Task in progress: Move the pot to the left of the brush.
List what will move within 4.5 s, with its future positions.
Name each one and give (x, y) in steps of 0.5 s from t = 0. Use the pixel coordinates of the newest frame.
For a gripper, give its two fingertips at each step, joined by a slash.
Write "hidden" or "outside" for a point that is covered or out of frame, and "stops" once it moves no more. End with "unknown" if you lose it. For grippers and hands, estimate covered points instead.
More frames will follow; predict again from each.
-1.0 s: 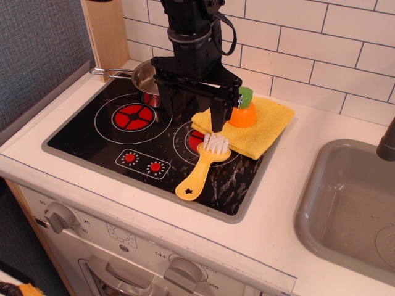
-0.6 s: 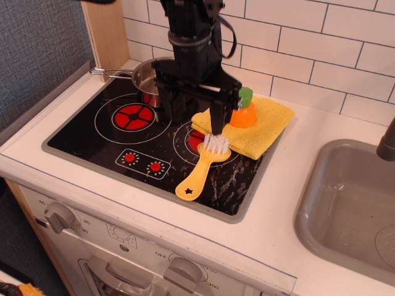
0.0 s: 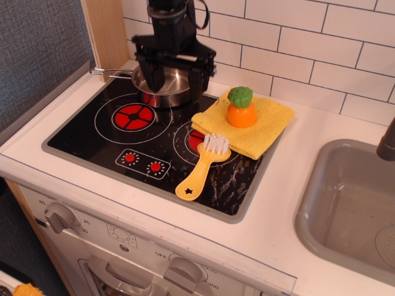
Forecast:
small steel pot with wire handle: (162, 82) (162, 82) (162, 82) (161, 83) (159, 86) (135, 69) (96, 113) (91, 129) stops
black robot gripper: (156, 91)/(196, 102) (168, 75)/(203, 86) (178, 91)/(206, 102) (184, 94)/(198, 101) (186, 96)/(194, 101) (169, 80)/(179, 85) (130, 125)/(139, 129) (119, 140)/(132, 146) (113, 134)/(143, 143) (110, 126)/(151, 137)

